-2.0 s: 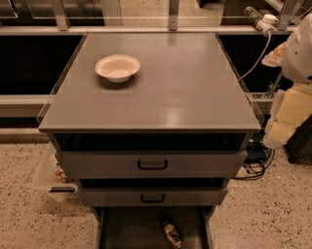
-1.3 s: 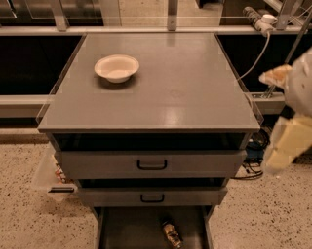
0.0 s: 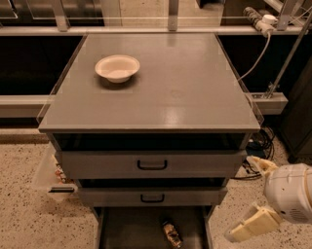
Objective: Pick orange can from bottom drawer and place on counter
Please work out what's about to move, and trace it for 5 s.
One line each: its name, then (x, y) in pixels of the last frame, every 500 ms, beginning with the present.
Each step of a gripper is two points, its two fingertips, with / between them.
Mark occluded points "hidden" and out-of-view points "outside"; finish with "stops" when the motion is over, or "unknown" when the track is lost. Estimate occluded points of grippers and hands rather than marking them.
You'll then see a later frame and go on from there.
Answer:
robot gripper: (248, 159)/(228, 237) (241, 193)/(221, 247) (230, 219)/(214, 247) (223, 221)/(206, 247) (209, 217)/(191, 247) (198, 220)/(175, 247) (195, 223)/(173, 247) (195, 217)/(172, 241) (194, 211)/(170, 233) (189, 213)/(163, 236) (186, 217)/(158, 240)

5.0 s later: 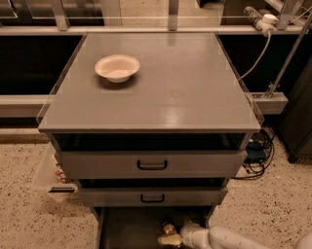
orange can: (172, 234) (172, 234) (172, 234) (168, 237) (167, 237) (169, 237) (170, 237) (183, 240) (197, 232) (199, 231) (196, 237)
robot gripper: (186, 217)/(158, 240) (183, 220)/(155, 244) (180, 222)/(152, 247) (174, 227)/(155, 242) (172, 228)/(157, 240) (173, 228)/(159, 239) (173, 228)/(161, 239) (185, 231)/(174, 243) (198, 223)/(189, 237) (200, 221)/(191, 236) (196, 227)/(187, 243)

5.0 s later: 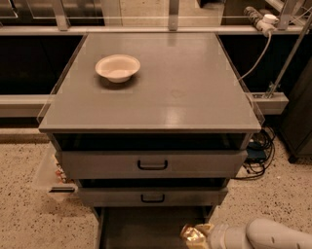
orange can: (196, 237) (190, 247) (189, 246) (196, 241) (204, 237) (211, 231) (219, 223) (217, 213) (211, 191) (206, 170) (200, 147)
robot gripper: (196, 227)/(187, 243) (190, 237)/(182, 247) (189, 236)/(181, 247) (194, 229)/(189, 247) (200, 222)/(197, 247) (206, 215)/(205, 245) (212, 206)/(215, 240) (209, 196)/(212, 229) (202, 174)/(205, 208) (196, 152)/(199, 187) (190, 128)/(193, 164)

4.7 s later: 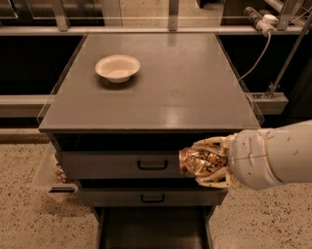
orange can: (204, 163) (198, 138) (192, 114) (192, 97) (188, 90) (184, 82) (181, 80) (176, 81) (175, 81) (175, 83) (175, 87)
robot gripper: (194, 144)/(196, 180) (188, 120)/(191, 156) (182, 95)/(186, 131) (183, 79)/(185, 114) (179, 73)/(182, 106) (176, 67)/(179, 97) (174, 66)/(176, 94) (170, 66)/(171, 94) (169, 67)/(169, 94) (169, 68)/(170, 95) (168, 71)/(171, 100)

